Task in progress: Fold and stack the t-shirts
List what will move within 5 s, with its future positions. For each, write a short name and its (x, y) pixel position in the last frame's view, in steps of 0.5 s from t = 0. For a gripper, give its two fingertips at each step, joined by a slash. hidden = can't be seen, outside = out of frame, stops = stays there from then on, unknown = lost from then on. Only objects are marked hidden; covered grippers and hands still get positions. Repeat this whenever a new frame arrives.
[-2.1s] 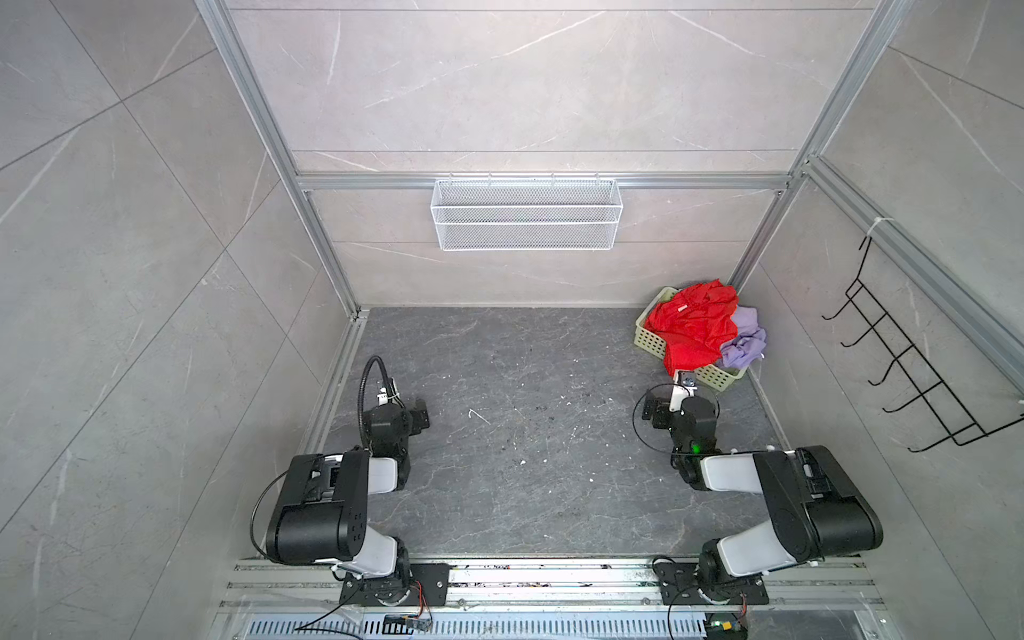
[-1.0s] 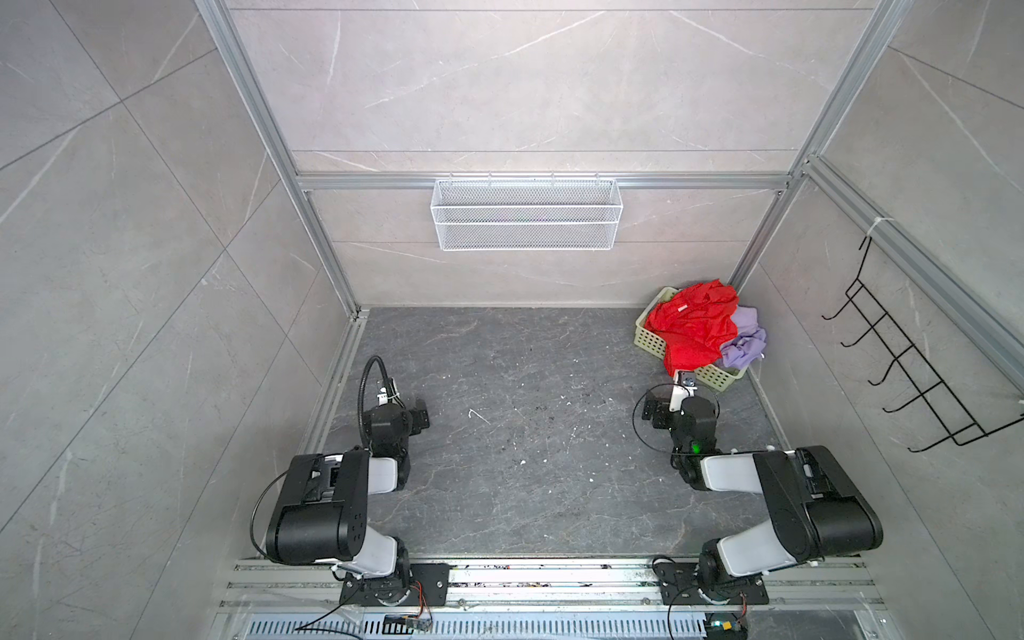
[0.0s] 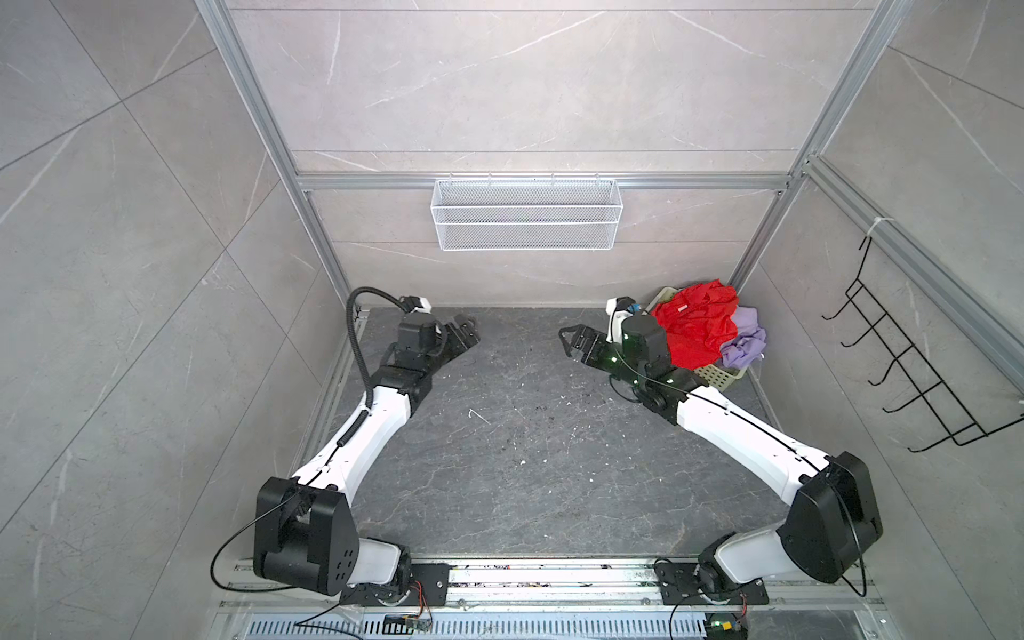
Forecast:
red t-shirt: (693, 325) (693, 325) (693, 325) (693, 325) (693, 325) (678, 307) (541, 333) (536, 405) (536, 405) (535, 405) (532, 397)
robot's left gripper: (447, 341)/(476, 321) (480, 329)/(510, 314) (500, 338)/(531, 332) (506, 338)/(537, 334) (507, 336)/(538, 332) (508, 334)/(538, 330) (455, 335)/(490, 326) (403, 351)/(441, 339) (464, 399)/(491, 389) (485, 396)/(501, 385) (494, 380)/(495, 379)
robot's right gripper: (560, 331)/(589, 343) (586, 308)/(617, 330) (651, 356)/(683, 372) (664, 361)/(689, 373) (682, 360)/(685, 361) (687, 257)/(687, 257) (603, 251)/(606, 251) (629, 308)/(655, 319) (563, 364)/(582, 373) (541, 385)/(558, 395) (543, 387)/(543, 388)

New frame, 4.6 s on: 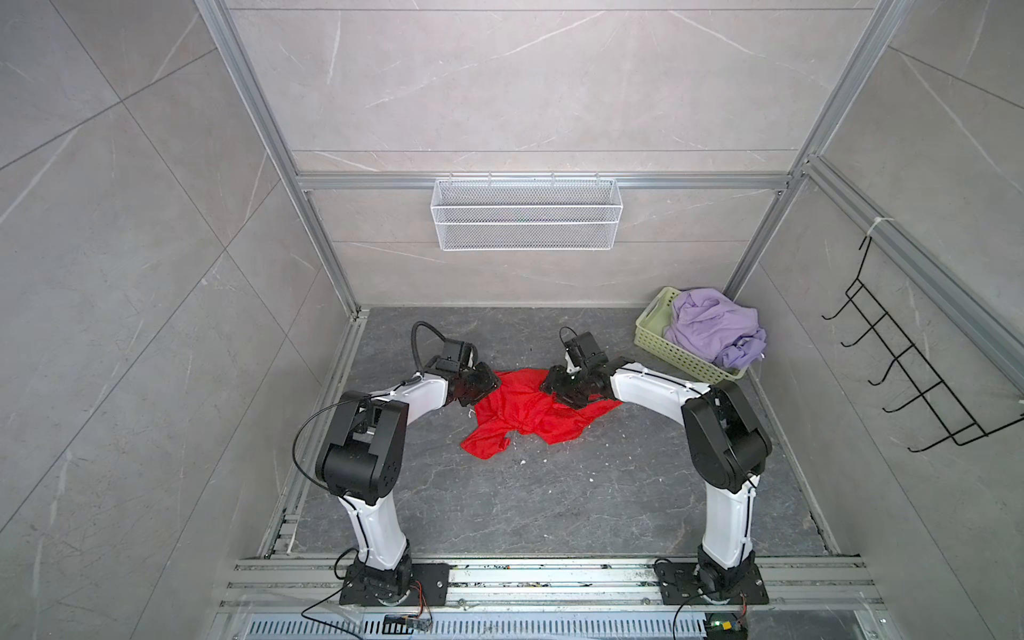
red t-shirt: (534, 405) (531, 395) (546, 374) (572, 358) (574, 376) (568, 396) (562, 416) (560, 424) (557, 422) (549, 417) (496, 381)
robot's left gripper: (489, 390)/(501, 381) (493, 376)/(494, 376) (482, 323)/(482, 322) (527, 316)/(528, 316) (452, 403)/(469, 386) (475, 412)/(495, 402) (527, 444)/(545, 443) (533, 443)/(542, 442) (534, 432)/(534, 431) (449, 349)/(449, 349) (332, 286)/(333, 286)
robot's right gripper: (539, 388)/(556, 398) (546, 380)/(546, 381) (580, 318)/(581, 318) (626, 255)/(627, 255) (521, 299)/(547, 298) (578, 352)/(606, 355) (631, 426)/(657, 442) (621, 444)/(642, 461) (622, 447)/(622, 448) (651, 363)/(651, 364) (684, 331)/(684, 331)

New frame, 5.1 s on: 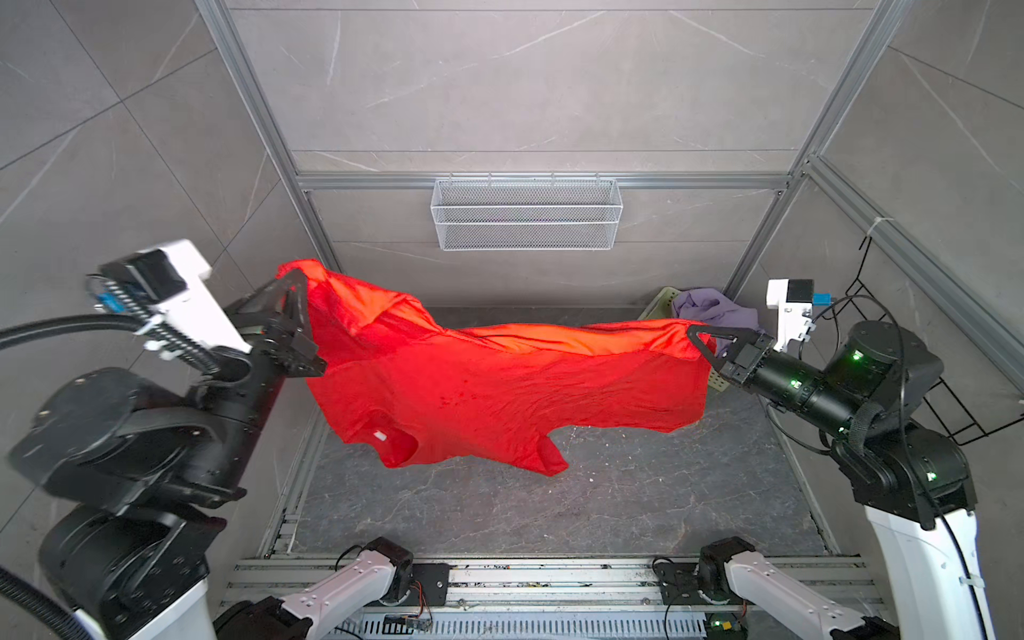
red t-shirt: (486, 374) (489, 377) (492, 380) (495, 341) (434, 328) (440, 393) (514, 414) (515, 406) (515, 406) (510, 406) (506, 406)
robot's left gripper: (310, 270)/(311, 270) (261, 187)/(262, 187) (384, 199)/(385, 199) (403, 224)/(404, 224) (28, 169)/(30, 169) (376, 180)/(377, 180) (436, 274)/(439, 274) (422, 326)/(453, 325) (449, 424)/(474, 410) (456, 430)/(476, 412) (451, 422)/(470, 404)
robot's right gripper: (685, 328)/(685, 329) (645, 315)/(645, 315) (632, 342)/(633, 343) (636, 305)/(636, 305) (627, 286)/(627, 286) (604, 311)/(605, 312) (605, 342)/(612, 346) (606, 349)/(627, 364) (596, 396)/(616, 410) (557, 377)/(574, 389) (559, 363)/(579, 374)

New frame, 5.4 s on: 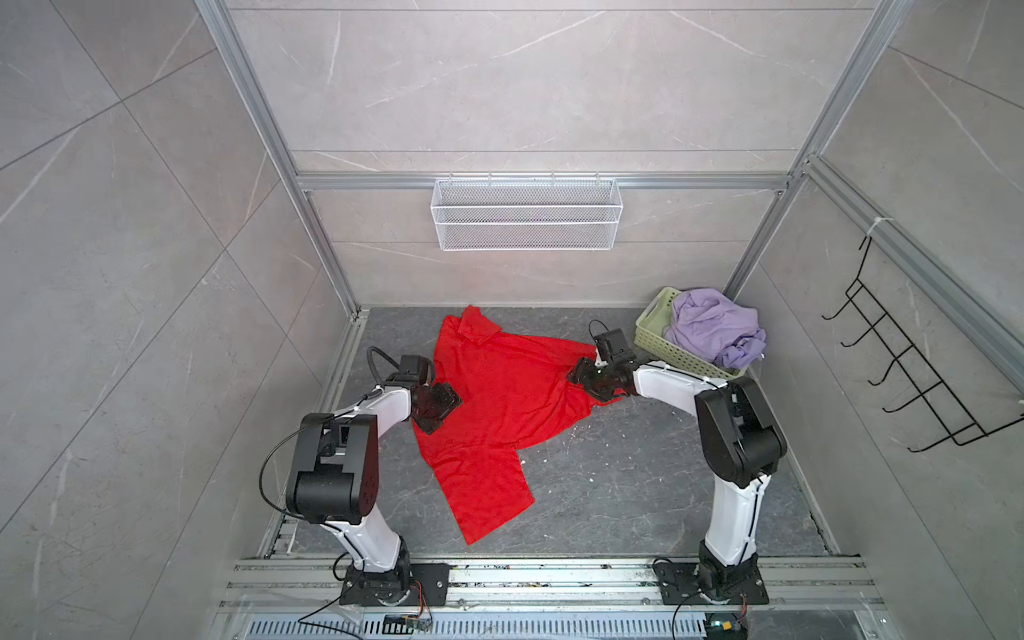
robot's left gripper: (443, 421)/(461, 402) (437, 421)/(452, 401) (430, 418)/(445, 398) (430, 417)/(445, 398) (423, 430)/(439, 412) (415, 435)/(432, 415) (416, 439)/(432, 419) (418, 441)/(434, 422) (418, 440)/(433, 420) (417, 449)/(435, 429) (447, 501)/(473, 478)
robot's right gripper: (567, 377)/(585, 389) (525, 380)/(542, 390) (578, 398)/(599, 409) (601, 380)/(625, 392) (625, 426)/(644, 440) (632, 419)/(633, 420) (578, 368)/(601, 375) (612, 392)/(632, 403) (600, 383)/(616, 392) (610, 389)/(611, 389) (613, 395)/(614, 395)

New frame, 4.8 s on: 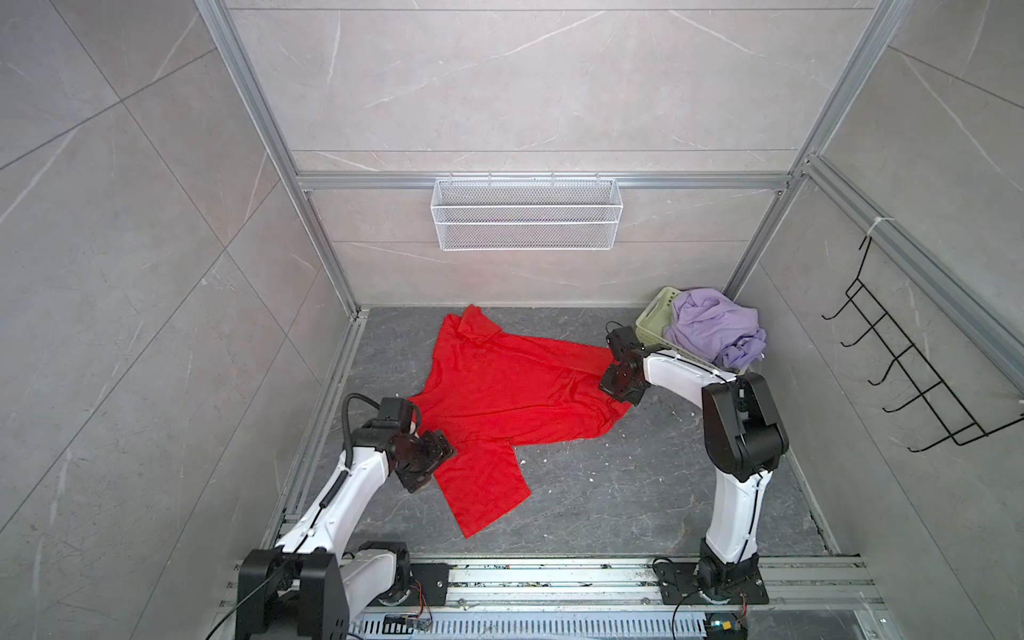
red t-shirt: (509, 406) (509, 406) (510, 406) (510, 402) (506, 354) (485, 301) (486, 361) (501, 304) (492, 283) (492, 358) (477, 350)
robot's left gripper: (432, 477)/(456, 453) (448, 535)/(475, 514) (458, 539)/(479, 522) (475, 505)/(475, 505) (390, 339)/(391, 339) (245, 174)/(246, 174) (281, 136)/(283, 136) (294, 171)/(295, 171) (281, 295)/(281, 294) (373, 463)/(374, 462) (338, 398)/(339, 398)
robot's right gripper: (612, 395)/(613, 395) (618, 399)/(619, 400) (632, 403)/(632, 403) (639, 395)/(640, 395) (664, 309)/(664, 310) (744, 176)/(744, 176) (694, 170)/(695, 170) (652, 151)/(652, 151) (665, 243)/(665, 243) (607, 412)/(608, 412) (618, 315)/(618, 316)

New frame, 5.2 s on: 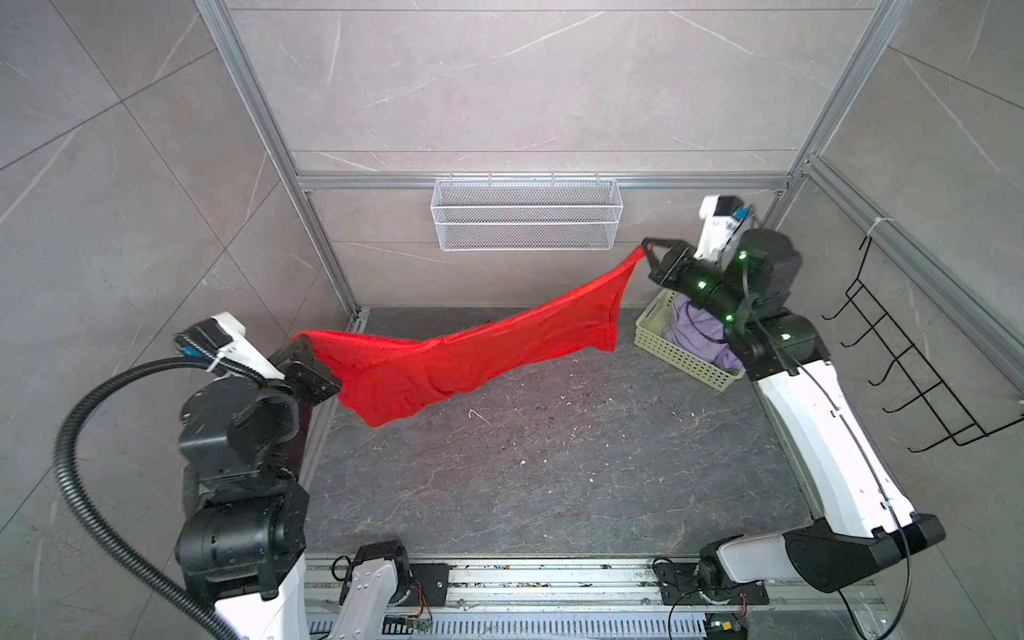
red t-shirt: (472, 347) (473, 351) (490, 348) (487, 285) (488, 322) (496, 396) (499, 419) (501, 422) stops
robot's left gripper: (305, 336)/(306, 336) (131, 247)/(133, 247) (304, 212)/(305, 211) (217, 194)/(218, 194) (347, 428)/(348, 428) (381, 489)/(381, 488) (370, 462)/(388, 440) (423, 373)/(439, 359) (442, 367)/(456, 354) (422, 374)/(434, 360) (402, 379)/(412, 363)
robot's right gripper: (643, 243)/(643, 243) (741, 135)/(742, 135) (619, 175)/(620, 175) (682, 151)/(683, 152) (625, 371)/(626, 371) (619, 416)/(620, 416) (629, 410)/(644, 418) (577, 332)/(589, 340) (543, 323)/(551, 332) (542, 337)/(551, 344) (567, 337)/(577, 346)

